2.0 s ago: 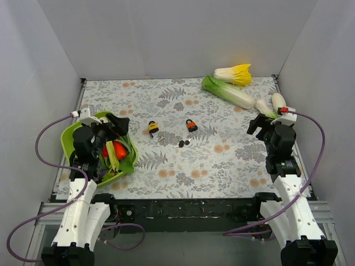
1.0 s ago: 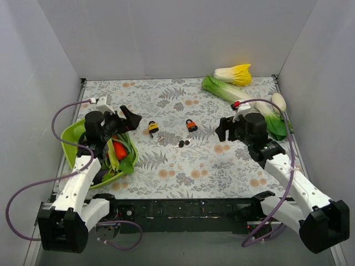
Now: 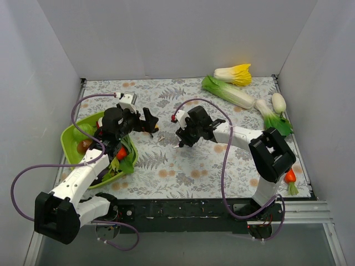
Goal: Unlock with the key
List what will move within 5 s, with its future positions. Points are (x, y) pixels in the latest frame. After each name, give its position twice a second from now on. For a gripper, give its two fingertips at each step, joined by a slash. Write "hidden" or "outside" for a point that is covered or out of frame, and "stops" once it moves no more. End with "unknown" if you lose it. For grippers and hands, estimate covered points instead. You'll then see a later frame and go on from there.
robot's left gripper: (140, 114)/(158, 118) (140, 115)/(158, 118) (140, 116)/(158, 119) (141, 118)/(159, 121) (159, 121)/(170, 129) (175, 133)/(180, 144) (177, 132)/(182, 145) (179, 134)/(183, 144) (182, 139)/(183, 143) (183, 141)/(183, 142) (181, 142)/(182, 143)
robot's right gripper: (183, 143)/(188, 135) (184, 143)/(189, 136) (182, 143)/(184, 139) (180, 141)/(180, 141) (187, 134)/(187, 134) (189, 135)/(189, 135) (187, 135)/(187, 135) stops

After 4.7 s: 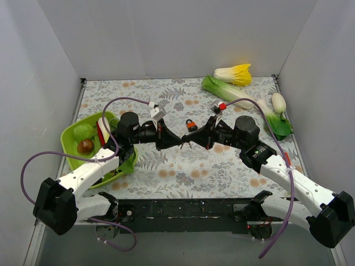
black-headed keys on a ring: (185, 141) (188, 153) (190, 161) (189, 164) (189, 165) (189, 166) (188, 161) (188, 154) (189, 145) stops
robot's left gripper: (183, 141)/(183, 142) (181, 146)/(181, 147) (183, 161)/(183, 162) (184, 162)/(184, 163) (184, 163)/(184, 164) (184, 164)/(184, 165) (178, 139)/(187, 154) (172, 136)/(180, 139) (183, 138)/(187, 139) (185, 135)/(188, 136) (187, 136)/(188, 136)
robot's right gripper: (187, 136)/(187, 136) (188, 143)/(193, 137) (186, 156)/(188, 147) (187, 165)/(188, 159) (186, 164)/(187, 159) (186, 162)/(186, 162) (189, 161)/(189, 161) (189, 146)/(189, 146) (191, 138)/(191, 138) stops

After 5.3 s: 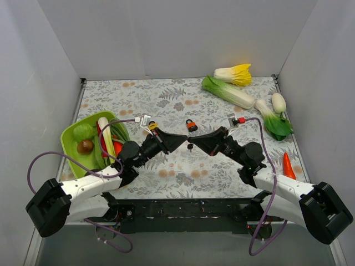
black-headed keys on a ring: (190, 144) (187, 153) (187, 172) (186, 172) (185, 173) (183, 173) (183, 173) (183, 171) (187, 164) (212, 138) (216, 138)
robot's left gripper: (187, 136)/(187, 136) (186, 144)/(186, 145) (187, 164)/(187, 165) (186, 165)/(187, 166) (185, 164)/(186, 165) (184, 162)/(184, 163) (184, 162)/(184, 163) (183, 162)/(184, 163) (177, 146)/(187, 158) (177, 132)/(194, 132) (181, 133)/(198, 132)
robot's right gripper: (191, 138)/(191, 138) (191, 153)/(194, 144) (192, 171)/(191, 161) (187, 171)/(187, 164) (183, 171)/(183, 169) (182, 168)/(182, 168) (181, 168)/(181, 168) (181, 169)/(181, 169) (186, 160)/(186, 160) (212, 136)/(212, 136) (216, 135)/(216, 135)

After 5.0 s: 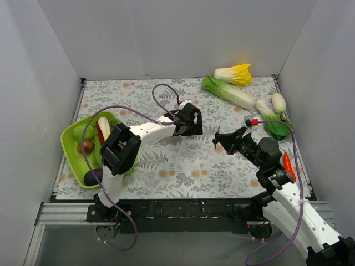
black-headed keys on a ring: (216, 138) (217, 139) (218, 140) (217, 141) (215, 147) (209, 157) (199, 162) (193, 158) stops
robot's left gripper: (181, 133)/(198, 132) (181, 128)/(196, 128) (182, 127)/(193, 127) (183, 128)/(191, 128) (177, 131)/(184, 134) (179, 133)/(188, 134) (182, 136)/(191, 135) (188, 138)/(197, 136) (190, 141)/(200, 139) stops
robot's right gripper: (216, 135)/(216, 135) (218, 137)/(218, 137) (218, 138)/(218, 138) (218, 139)/(218, 139) (216, 144)/(216, 144) (209, 157)/(209, 157) (198, 160)/(198, 160) (193, 157)/(193, 157) stops

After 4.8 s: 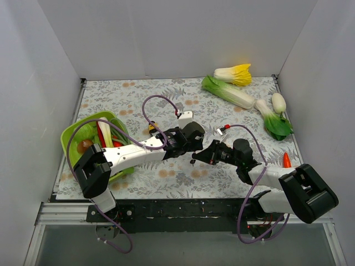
black-headed keys on a ring: (193, 158) (193, 158) (193, 158) (195, 156) (197, 156) hidden hidden hidden hidden hidden (206, 155)
robot's left gripper: (190, 143)/(200, 142) (190, 144)/(200, 143) (191, 143)/(200, 142) (193, 142)/(202, 140) (195, 141)/(204, 140) (197, 142)/(207, 142) (199, 142)/(208, 142) (202, 143)/(212, 142) stops
robot's right gripper: (193, 156)/(193, 156) (193, 156)/(193, 156) (194, 155)/(194, 155) (195, 153)/(195, 153) (197, 151)/(197, 151) (200, 149)/(200, 149) (202, 149)/(202, 149) (206, 148)/(206, 148) stops

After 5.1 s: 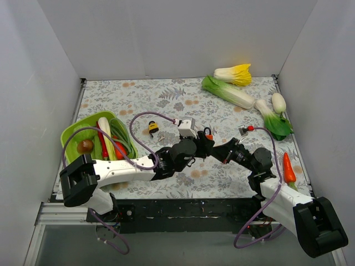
black-headed keys on a ring: (206, 155) (206, 155) (204, 155) (190, 155) (180, 161) (177, 163) hidden (176, 162) hidden hidden hidden
orange and black padlock: (208, 137) (209, 136) (207, 135) (199, 138) (191, 145) (187, 147) (186, 147) (185, 146) (184, 144) (184, 145) (185, 147)
robot's left gripper: (205, 142)/(214, 142) (206, 141)/(215, 142) (206, 140)/(215, 140) (193, 141)/(201, 143) (188, 144)/(193, 151) (183, 147)/(188, 153) (183, 147)/(188, 153) (183, 146)/(188, 153) (181, 142)/(187, 148) (181, 146)/(187, 152) (180, 147)/(187, 153)
robot's right gripper: (206, 148)/(206, 148) (206, 148)/(206, 148) (207, 146)/(207, 146) (213, 137)/(219, 133) (208, 133)/(213, 128) (197, 141)/(197, 141) (191, 140)/(191, 140) (189, 137)/(189, 137) (192, 136)/(198, 133) (188, 135)/(194, 135) (182, 135)/(185, 136)

